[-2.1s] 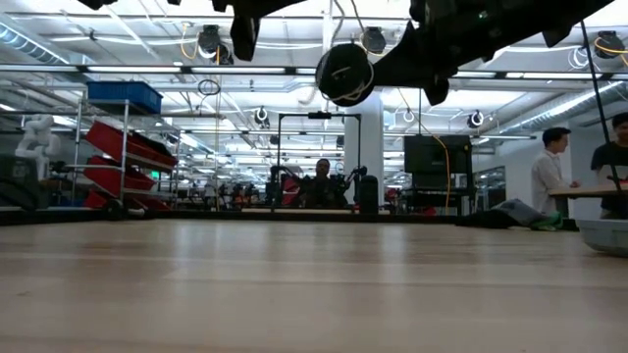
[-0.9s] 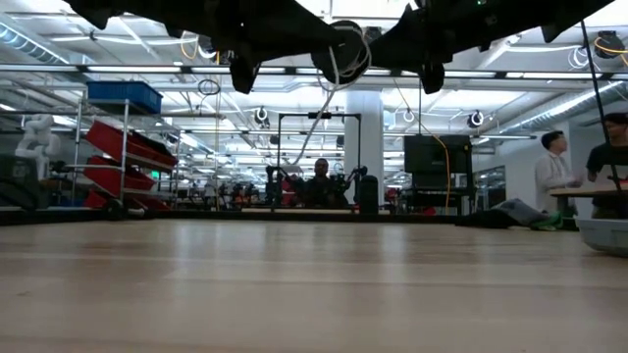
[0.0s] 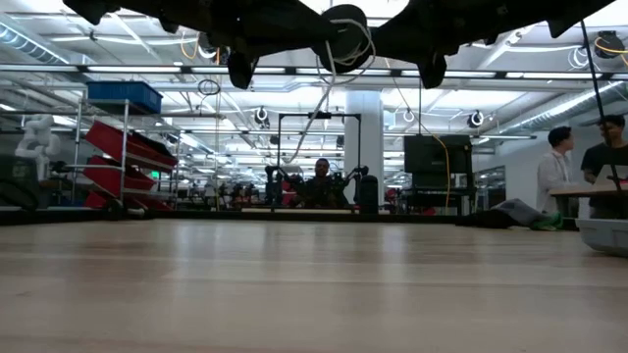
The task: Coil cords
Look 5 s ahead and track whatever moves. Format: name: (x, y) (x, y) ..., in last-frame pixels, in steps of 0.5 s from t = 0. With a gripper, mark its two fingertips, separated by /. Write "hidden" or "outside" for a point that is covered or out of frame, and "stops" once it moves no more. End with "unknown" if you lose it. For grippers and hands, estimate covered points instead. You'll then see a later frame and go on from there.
black spool: (342, 38) (347, 22) (353, 10) (362, 44) (363, 55) (358, 47) (367, 20) (377, 9) (383, 13) stops
white cord: (334, 73) (327, 61) (304, 86) (344, 71) (369, 56) (373, 47) (325, 73) (268, 92) (324, 104) (403, 116) (405, 122)
left gripper: (339, 34)/(338, 26) (331, 26)/(330, 18) (291, 112)/(296, 103) outside outside outside (295, 114)/(301, 103) (240, 127)/(247, 117) (222, 86)/(223, 65) (240, 37)/(235, 3) outside
right gripper: (355, 46)/(355, 35) (360, 28)/(360, 18) (365, 14)/(365, 3) (374, 52)/(373, 41) (375, 64)/(374, 54) (370, 55)/(369, 44) (378, 25)/(378, 15) (388, 14)/(388, 4) (393, 18)/(393, 7) (396, 18)/(396, 7) (394, 13)/(394, 3)

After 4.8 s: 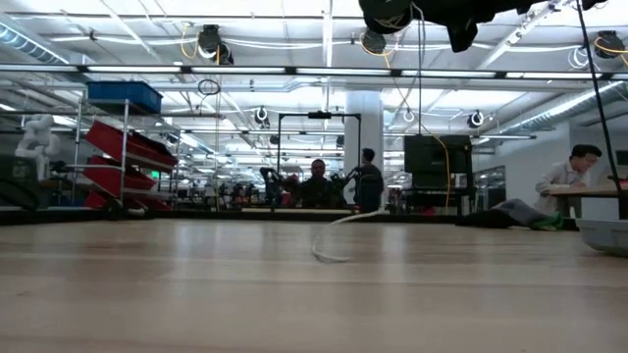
black spool: (386, 10) (380, 8) (375, 6) (370, 4) (369, 3) (368, 3) (366, 5) (367, 6) (369, 9) (366, 12) (349, 23)
white cord: (404, 120) (406, 126) (408, 131) (409, 137) (410, 137) (410, 137) (411, 137) (418, 139) (435, 145) (432, 145) (411, 146)
left gripper: outside outside outside outside outside (341, 0)/(336, 0) (349, 0)/(344, 0) (352, 0)/(348, 0) (356, 0)/(352, 0) (355, 3)/(351, 2) (342, 16)/(340, 10)
right gripper: (396, 15)/(396, 4) (391, 10)/(391, 3) (387, 6)/(387, 1) (382, 2)/(382, 0) (381, 1)/(381, 0) (380, 2)/(380, 0) (378, 4)/(378, 0) (383, 6)/(382, 0) (402, 11)/(397, 0) (396, 7)/(393, 0) (374, 20)/(373, 3)

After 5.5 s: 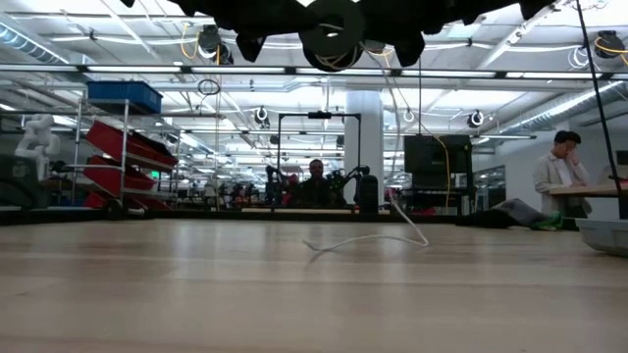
black spool: (332, 34) (331, 36) (331, 34) (333, 23) (341, 10) (348, 1) hidden hidden hidden hidden (354, 22)
white cord: (391, 147) (388, 147) (388, 147) (392, 147) (364, 145) (325, 141) (327, 139) (323, 143) (284, 139) (224, 129) (193, 127)
left gripper: (329, 28)/(329, 19) (328, 29)/(328, 19) (327, 23)/(326, 13) (324, 10)/(319, 0) outside (349, 37)/(363, 18) (372, 59)/(390, 41) (378, 48)/(382, 18) outside outside outside
right gripper: (351, 33)/(353, 5) (358, 44)/(360, 12) (354, 43)/(358, 20) (347, 31)/(348, 16) (350, 12)/(350, 5) (358, 0)/(358, 0) outside outside outside outside (364, 23)/(364, 12)

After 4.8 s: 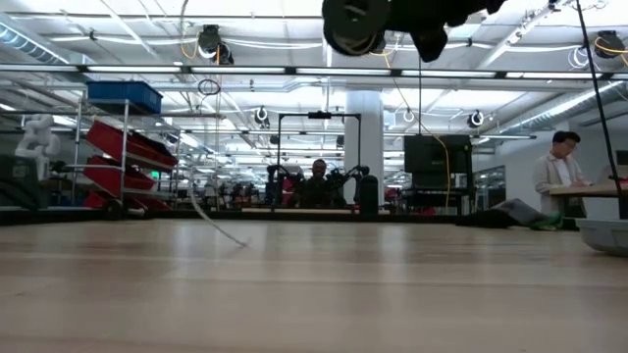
black spool: (354, 22) hidden hidden hidden hidden (395, 1) (393, 1) (392, 1) (389, 0) (389, 0) hidden
white cord: (188, 123) (200, 135) (211, 147) (201, 147) (196, 147) stops
left gripper: outside outside (383, 50)/(387, 40) (304, 106)/(310, 97) (273, 9)/(257, 0) (276, 16)/(261, 0) (293, 5)/(281, 0) (334, 12)/(319, 0) (352, 13)/(341, 0) (357, 11)/(347, 0) (360, 29)/(362, 12)
right gripper: (365, 25)/(365, 14) (362, 20)/(362, 8) (359, 14)/(359, 3) outside outside (405, 0)/(405, 0) (403, 0)/(403, 0) (402, 0)/(402, 0) (400, 0)/(400, 0) (399, 0)/(399, 0) outside

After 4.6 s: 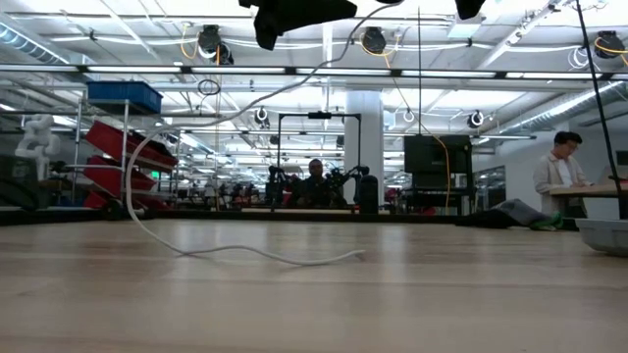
black spool: (389, 0) hidden hidden hidden (388, 1) (369, 8) (345, 10) hidden hidden hidden hidden
white cord: (193, 147) (194, 147) (194, 147) (189, 149) (200, 140) (264, 125) (282, 166) (299, 176) (335, 174) (367, 185) (399, 196)
left gripper: (357, 11)/(348, 0) (360, 33)/(365, 15) (358, 48)/(368, 29) (327, 35)/(331, 27) (278, 3)/(280, 0) outside outside (303, 35)/(312, 12) (312, 29)/(317, 9) (326, 19)/(326, 5) (340, 9)/(335, 2)
right gripper: (399, 0)/(399, 0) outside outside outside (398, 0)/(398, 0) (380, 6)/(380, 1) (357, 6)/(357, 1) outside outside outside outside

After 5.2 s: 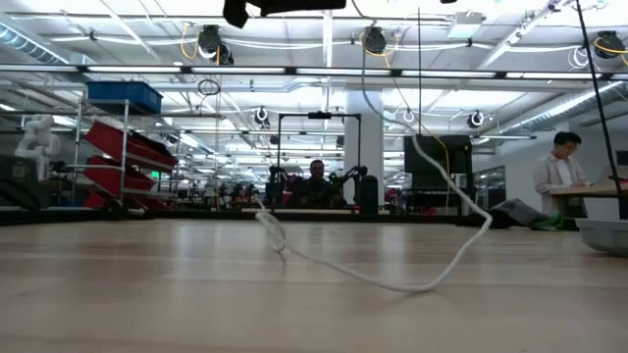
white cord: (412, 201) (412, 202) (414, 203) (418, 203) (427, 205) (420, 204) (410, 205) (410, 207) (412, 208) (405, 208) (394, 208)
left gripper: (345, 5)/(339, 0) (358, 22)/(347, 0) (363, 23)/(353, 0) (378, 17)/(369, 0) (386, 6)/(379, 0) (400, 1)/(394, 0) (402, 27)/(418, 5) outside (382, 36)/(410, 3) (372, 29)/(395, 2) (356, 17)/(369, 1)

